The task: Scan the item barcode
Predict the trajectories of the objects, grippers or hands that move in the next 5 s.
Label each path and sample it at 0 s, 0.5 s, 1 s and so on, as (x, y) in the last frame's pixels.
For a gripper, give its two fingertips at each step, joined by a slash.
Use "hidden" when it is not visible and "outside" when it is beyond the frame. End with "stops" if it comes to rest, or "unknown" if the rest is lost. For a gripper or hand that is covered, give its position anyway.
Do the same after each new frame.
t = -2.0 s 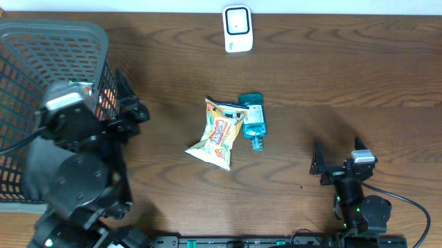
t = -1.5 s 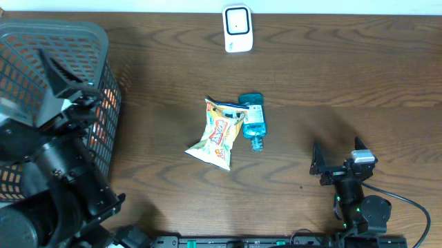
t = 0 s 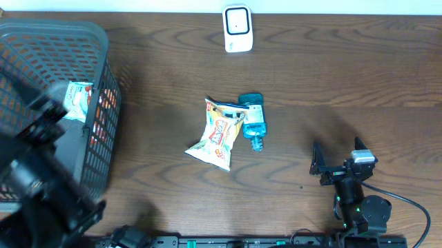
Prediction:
teal wipes packet: (76, 101) (76, 101) (76, 101) (76, 101) (76, 101) (76, 101) (76, 101) (76, 101) (76, 101) (43, 65) (32, 52)
robot's left gripper: outside outside outside outside/(22, 48) outside/(21, 48) (8, 103)/(38, 76) (46, 115)/(76, 99) (68, 104)/(81, 101) (73, 103)/(75, 102) (34, 71)/(38, 70) (24, 62)/(28, 60)

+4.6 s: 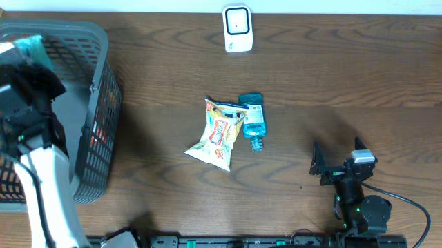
teal wipes packet: (35, 56) (32, 50) (60, 43) (150, 52) (227, 83) (283, 118) (291, 126) (287, 127) stops
robot's left gripper: (27, 68)/(31, 66) (31, 59)/(35, 58) (46, 48)/(50, 47) (149, 55)/(153, 56) (262, 87)/(265, 89) (290, 125)/(292, 127) (274, 110)/(301, 129) (112, 12)/(161, 11) (29, 89)/(54, 59) (72, 108)/(98, 89) (82, 112)/(106, 93)

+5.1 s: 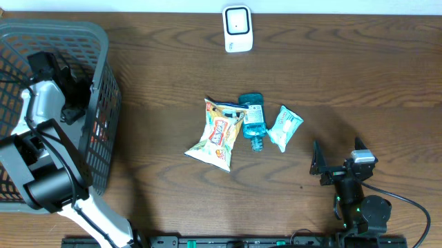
robot's left gripper: (82, 112)/(106, 94) (82, 110)/(106, 92) (82, 107)/(107, 90) (81, 102)/(107, 87) (81, 102)/(107, 87) (81, 102)/(107, 87) (81, 103)/(107, 87) (81, 103)/(107, 88) (82, 104)/(108, 89) stops

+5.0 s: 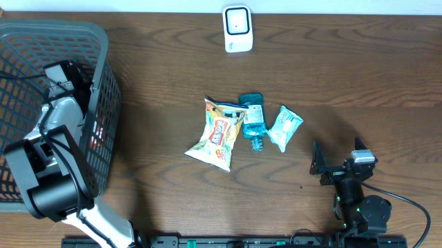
red snack bar: (100, 115) (95, 142) (87, 153) (83, 161) (84, 163) (84, 163) (81, 159) (53, 130) (36, 74) (174, 83) (188, 106)
small orange pack: hidden (95, 120) (90, 130) (88, 136) (88, 136) (88, 136) (88, 136) (88, 136) (88, 136) hidden (88, 136)
robot's left gripper: (82, 107)/(109, 92) (79, 120)/(82, 116) (69, 130)/(70, 130) (39, 131)/(51, 113) (68, 180)/(86, 149) (70, 182)/(93, 154) (86, 172)/(87, 170) (60, 137)/(61, 136) (49, 73)/(50, 71) (179, 88)/(181, 88) (184, 113)/(186, 113)

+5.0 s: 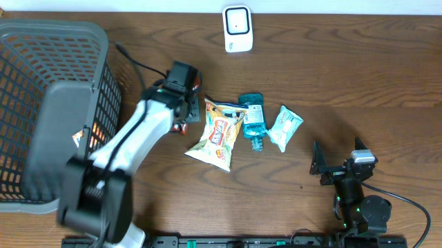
red snack bar: (188, 106) (190, 117) stops
robot's left gripper: (184, 113)/(186, 113) (181, 124)/(190, 123) (171, 114)/(201, 110) (145, 70)/(184, 66) (44, 66)/(88, 46) (27, 119)/(52, 87) (74, 141)/(83, 108) (98, 141)/(96, 111) (102, 142)/(98, 121) (90, 124)/(90, 122) (26, 67)/(27, 64)

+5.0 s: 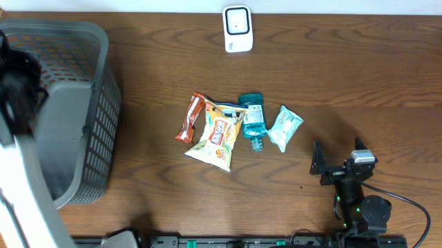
robot's left gripper: (26, 67)/(27, 64) (192, 100)/(194, 99) (227, 137)/(229, 137) (220, 149)/(254, 147) (154, 1)/outside (34, 1)/outside outside/(52, 94) (5, 167)/(78, 159) (31, 212)/(105, 214) outside/(55, 227) outside/(34, 229)

